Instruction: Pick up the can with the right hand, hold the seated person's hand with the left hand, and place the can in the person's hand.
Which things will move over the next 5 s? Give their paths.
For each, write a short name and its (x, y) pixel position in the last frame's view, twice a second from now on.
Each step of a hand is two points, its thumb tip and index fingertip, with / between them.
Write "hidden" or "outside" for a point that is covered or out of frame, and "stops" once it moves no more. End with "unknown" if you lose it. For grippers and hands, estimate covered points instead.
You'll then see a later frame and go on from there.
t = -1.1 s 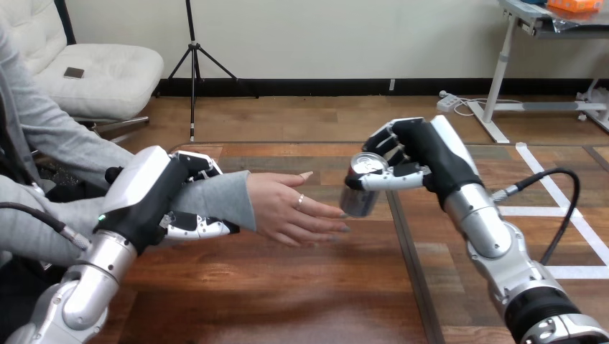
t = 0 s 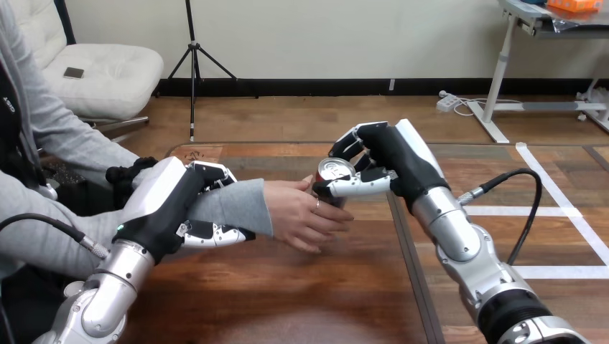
red and silver can: (331, 187) (324, 187) (319, 185) (319, 179) (319, 176) (319, 174) (322, 174) (320, 184) (301, 199) (265, 211) (230, 214)
left robot hand: (253, 236)/(236, 186) (253, 239)/(235, 190) (253, 240)/(235, 192) (252, 239)/(234, 192) (255, 238)/(237, 186) (259, 236)/(241, 181) (264, 225)/(249, 170) (261, 201)/(250, 158) (225, 188)/(228, 154) (182, 214)/(186, 178) (154, 231)/(160, 196)
right robot hand: (315, 188)/(331, 154) (307, 189)/(323, 153) (302, 187)/(317, 151) (302, 181)/(315, 145) (299, 174)/(311, 139) (296, 167)/(307, 132) (296, 156)/(305, 126) (312, 143)/(308, 127) (343, 142)/(324, 132) (388, 161)/(363, 139) (417, 187)/(391, 162)
person's right hand with ring: (313, 179)/(352, 218) (309, 182)/(344, 212) (306, 182)/(339, 207) (304, 175)/(339, 201) (304, 175)/(340, 198) (304, 175)/(342, 195) (306, 175)/(344, 195) (305, 183)/(342, 204) (287, 197)/(323, 218) (250, 208)/(287, 228) (215, 215)/(254, 230)

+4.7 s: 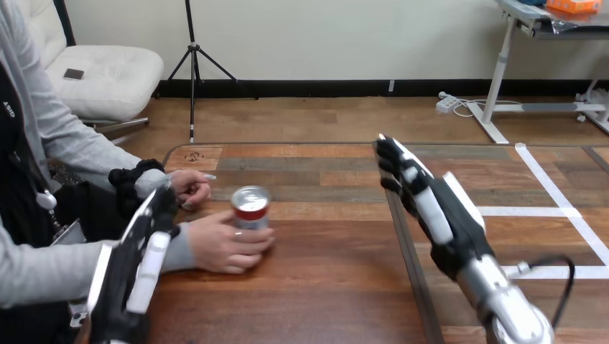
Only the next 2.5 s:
red and silver can: (251, 216) (219, 214) (204, 215) stops
left robot hand: (166, 224)/(169, 188) (152, 234)/(160, 199) (161, 237)/(176, 200) (171, 238)/(188, 203) (172, 235)/(186, 203) (173, 231)/(184, 203)
right robot hand: (405, 168)/(378, 142) (423, 198)/(398, 172) (430, 215)/(406, 190) (425, 220)/(399, 195) (431, 220)/(400, 195) (438, 220)/(402, 195)
person's right hand with ring: (235, 213)/(273, 232) (204, 216)/(243, 230) (186, 220)/(227, 231) stops

